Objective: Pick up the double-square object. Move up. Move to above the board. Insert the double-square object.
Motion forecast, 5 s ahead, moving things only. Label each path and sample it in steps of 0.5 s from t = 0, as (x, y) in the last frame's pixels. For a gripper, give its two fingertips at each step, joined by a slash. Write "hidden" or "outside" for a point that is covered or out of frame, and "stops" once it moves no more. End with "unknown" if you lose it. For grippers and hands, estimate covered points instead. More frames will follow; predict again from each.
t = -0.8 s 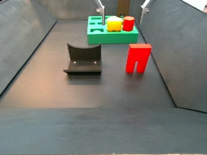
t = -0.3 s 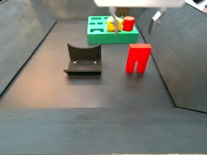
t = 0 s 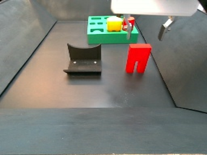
red double-square peg: (138, 58) (138, 58) (139, 58) (141, 58) (143, 56) (146, 48) (149, 40) (156, 26) (165, 10) (169, 3) hidden
gripper: (129, 38)/(156, 39) (130, 46)/(156, 47) (129, 57)/(153, 58) (137, 57)/(147, 58) (136, 58)/(147, 58) (137, 53)/(148, 53) (140, 43)/(152, 43) (148, 26)/(161, 27) (157, 6)/(171, 7) outside outside

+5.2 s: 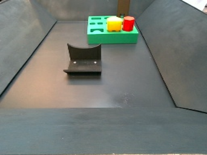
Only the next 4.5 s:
red double-square peg: hidden hidden hidden hidden hidden (103, 2) (97, 4) (97, 10) (97, 12) (96, 12)
gripper: outside outside outside outside outside outside (92, 1)/(100, 1) (92, 10)/(100, 10) (93, 11)/(100, 11) (92, 11)/(99, 12)

